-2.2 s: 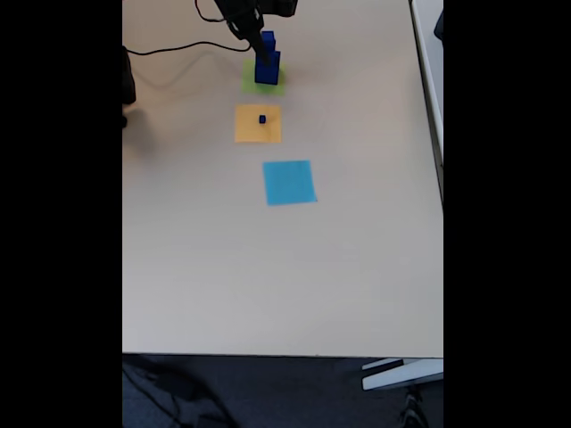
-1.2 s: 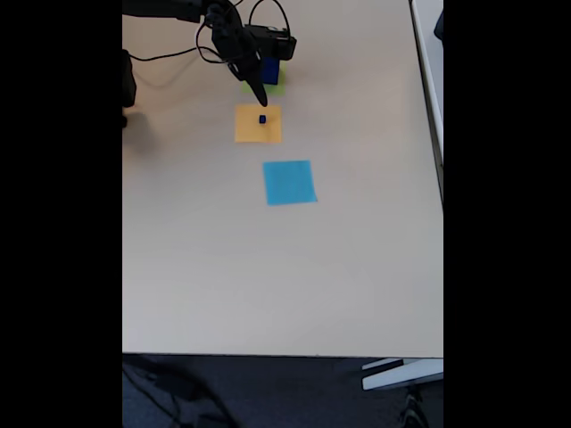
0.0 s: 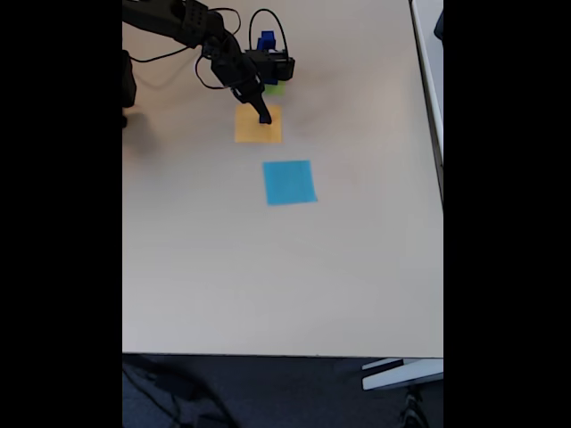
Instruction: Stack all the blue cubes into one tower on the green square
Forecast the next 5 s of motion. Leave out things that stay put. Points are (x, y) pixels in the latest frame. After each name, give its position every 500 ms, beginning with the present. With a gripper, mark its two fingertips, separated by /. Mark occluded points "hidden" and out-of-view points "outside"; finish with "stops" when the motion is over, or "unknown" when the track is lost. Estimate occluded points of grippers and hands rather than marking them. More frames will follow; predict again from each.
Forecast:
gripper: (261, 107)/(270, 123) (261, 111)/(269, 125) (261, 115)/(267, 125) (260, 115)/(263, 120) (260, 115)/(261, 117) (273, 103)/(276, 107) (273, 99)/(279, 109) (264, 103)/(269, 116) (263, 106)/(267, 118) stops

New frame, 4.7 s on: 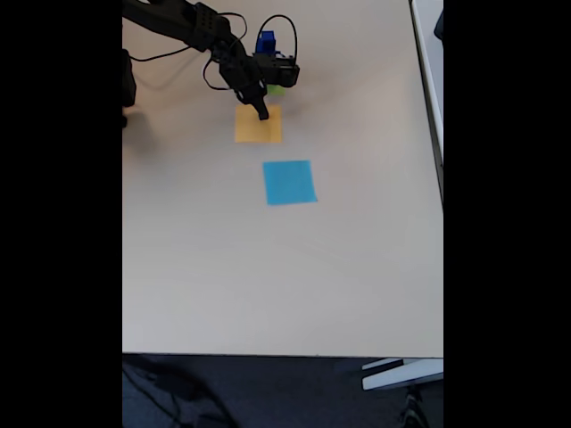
gripper: (264, 108)/(267, 117) (263, 111)/(267, 120) (262, 111)/(265, 119) (261, 112)/(263, 117) (261, 112)/(262, 114) (266, 88)/(266, 90) (260, 61)/(260, 63) (253, 46)/(254, 48) (263, 23)/(263, 25) (267, 27)/(267, 29) (271, 26)/(271, 29)

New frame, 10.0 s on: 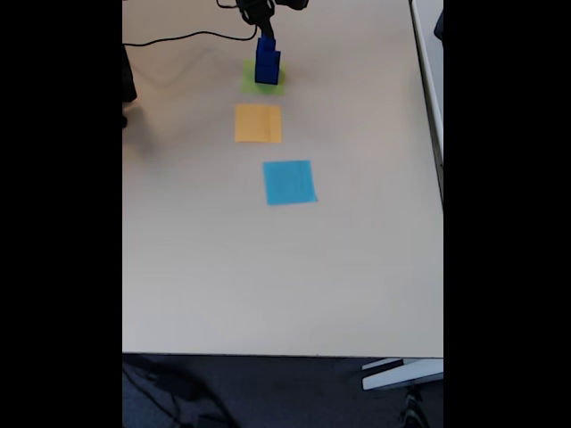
gripper: (271, 32)/(272, 36) (284, 23)/(288, 32) outside outside (183, 6)/(183, 6) (182, 38)/(182, 38) (185, 83)/(185, 83) (177, 111)/(177, 111) (178, 122)/(178, 122) (182, 120)/(182, 120) (184, 117)/(184, 117)

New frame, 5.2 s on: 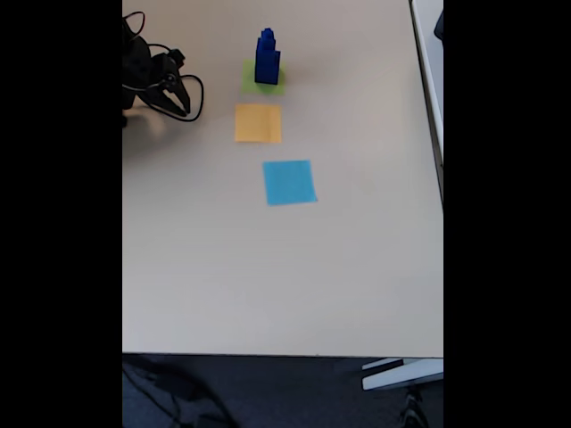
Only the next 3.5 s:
gripper: (184, 115)/(184, 115) (186, 110)/(186, 110) (188, 105)/(188, 105) stops

